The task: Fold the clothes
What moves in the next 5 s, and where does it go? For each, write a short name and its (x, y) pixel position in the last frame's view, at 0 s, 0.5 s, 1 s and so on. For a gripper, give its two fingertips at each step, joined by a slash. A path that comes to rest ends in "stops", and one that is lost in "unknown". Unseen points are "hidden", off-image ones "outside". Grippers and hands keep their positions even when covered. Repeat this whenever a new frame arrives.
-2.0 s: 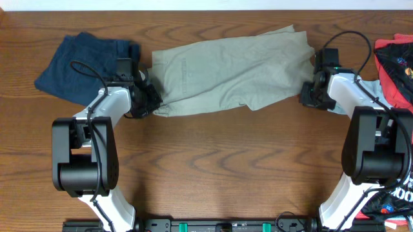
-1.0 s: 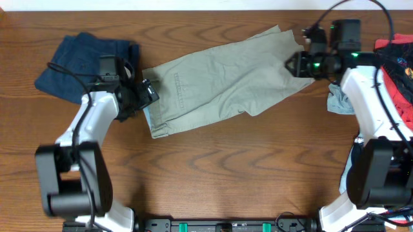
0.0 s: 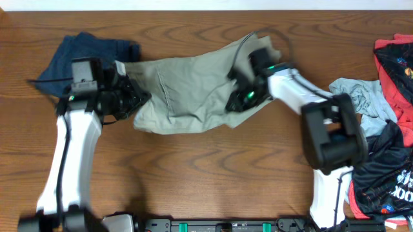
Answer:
khaki shorts: (203, 89) (197, 105) (197, 105) (211, 105) (221, 106) (221, 107) (221, 107) (167, 87) (113, 67) (92, 59) (86, 60)
robot's left gripper: (151, 95)/(151, 95) (147, 75)/(147, 75) (147, 75)/(148, 75) (197, 79)/(197, 79) (231, 81)/(245, 81) (179, 92)/(195, 84) (180, 98)/(196, 91) (179, 68)/(180, 67) (53, 61)/(61, 50) (53, 76)/(66, 54) (135, 70)/(163, 67)
robot's right gripper: (224, 113)/(227, 112) (198, 140)/(201, 136) (252, 91)/(258, 88) (255, 102)/(262, 100) (261, 108)/(266, 106) (298, 70)/(306, 70) (291, 65)/(299, 64) stops

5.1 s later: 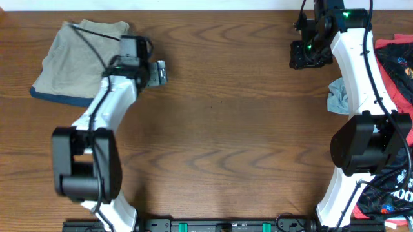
khaki shorts: (84, 61) (76, 61) (66, 61) (65, 61) (61, 60) (53, 58) stops
navy blue garment: (82, 70) (74, 68) (65, 68) (63, 68) (59, 67) (51, 67) stops
light blue garment: (363, 108) (363, 108) (363, 108) (363, 108) (363, 108) (363, 108) (363, 108) (365, 110) (375, 117) (374, 113) (374, 111)
robot's left gripper: (134, 73)/(162, 73) (99, 87)/(127, 84) (120, 83)/(147, 82) (121, 58)/(148, 58) (103, 42)/(130, 39) (109, 51)/(131, 44) (162, 83)/(186, 81) (173, 96)/(198, 97) (173, 96)/(198, 97) (159, 92)/(184, 91) (121, 118)/(151, 111)
robot's right gripper: (291, 65)/(300, 64) (291, 70)/(300, 69) (292, 71)/(300, 71) (293, 77)/(301, 76) (293, 79)/(301, 79) (292, 81)/(302, 81) (301, 71)/(305, 71) (318, 92)/(327, 93) (356, 95)/(372, 102) (349, 77)/(363, 86) (317, 96)/(339, 104)

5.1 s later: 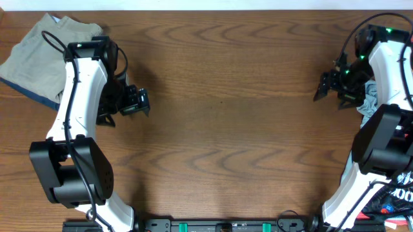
robot's left gripper: (119, 125)/(150, 117) (117, 138)/(149, 131) (112, 137)/(145, 134) (112, 137)/(145, 134) (112, 137)/(145, 134) (112, 137)/(145, 134) (112, 138)/(146, 135) (112, 138)/(146, 135) (112, 138)/(146, 135) (110, 139)/(144, 136) (107, 144)/(141, 142)
robot's right gripper: (315, 100)/(338, 108) (307, 109)/(341, 114) (305, 144)/(344, 142) (306, 153)/(346, 151) (310, 158)/(350, 156) (321, 144)/(365, 142) (310, 122)/(349, 121) (303, 129)/(339, 128) stops

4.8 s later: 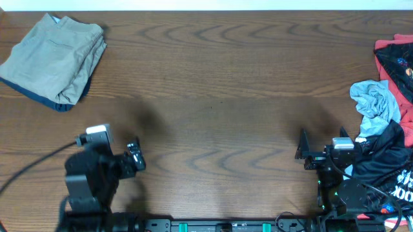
robot's left gripper: (104, 144)/(139, 141) (108, 131)/(142, 131) stops

